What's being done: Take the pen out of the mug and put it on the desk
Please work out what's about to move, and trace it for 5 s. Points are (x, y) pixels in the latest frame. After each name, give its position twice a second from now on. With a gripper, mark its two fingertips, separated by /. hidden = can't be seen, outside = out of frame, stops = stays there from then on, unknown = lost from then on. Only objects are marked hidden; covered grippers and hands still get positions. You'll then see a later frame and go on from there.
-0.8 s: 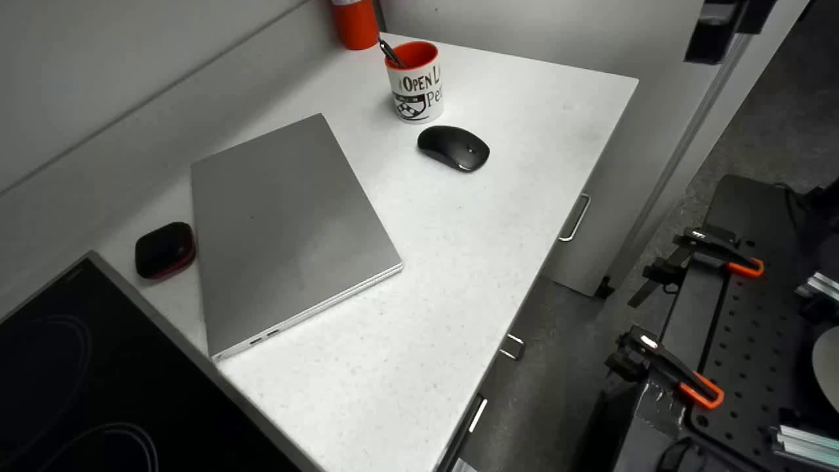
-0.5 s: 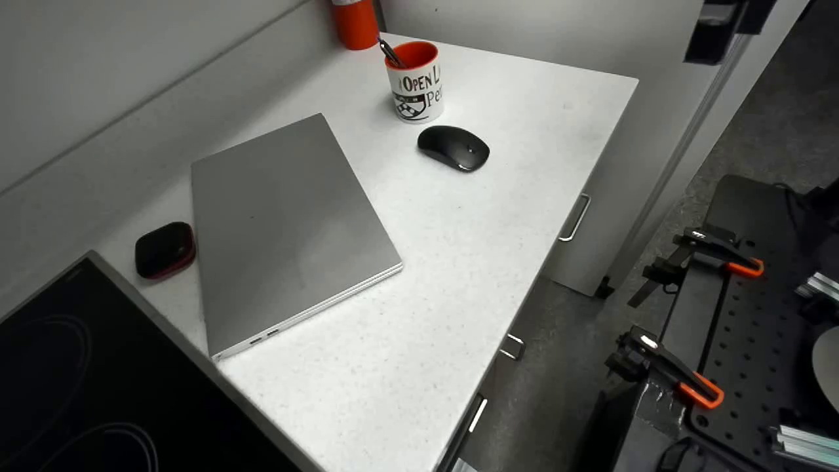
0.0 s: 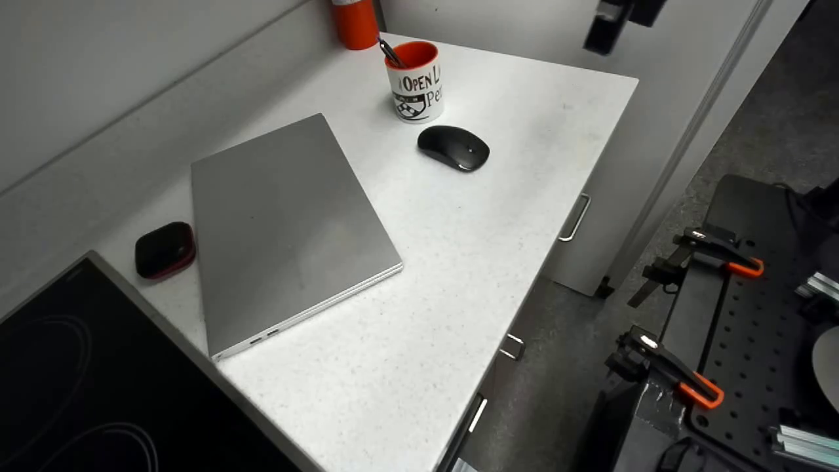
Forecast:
gripper: (635, 21)/(594, 48) (535, 36)/(491, 60) (534, 36)/(490, 59) (480, 23)/(434, 43) (435, 26)/(391, 45) (429, 29)/(386, 49) (416, 25)/(372, 46) (407, 28)/(364, 49) (400, 37)/(359, 57) (387, 45)/(365, 56) (379, 44)/(375, 46)

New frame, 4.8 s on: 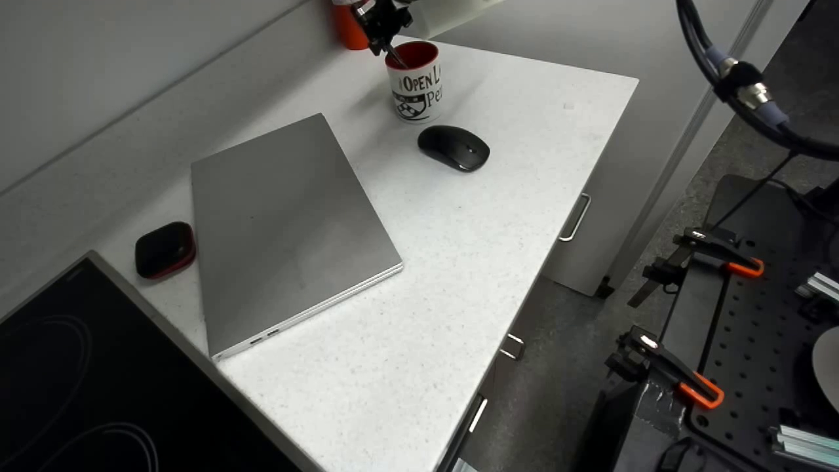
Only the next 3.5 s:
black pen: (405, 71) (426, 53) (446, 35) (471, 22) (543, 68) (538, 96) (527, 95) (529, 93)
gripper: (380, 48)/(373, 51) (377, 33)/(373, 35) outside outside (507, 41)/(504, 44) (501, 78)/(497, 81) (494, 70)/(482, 78) (503, 49)/(469, 73)

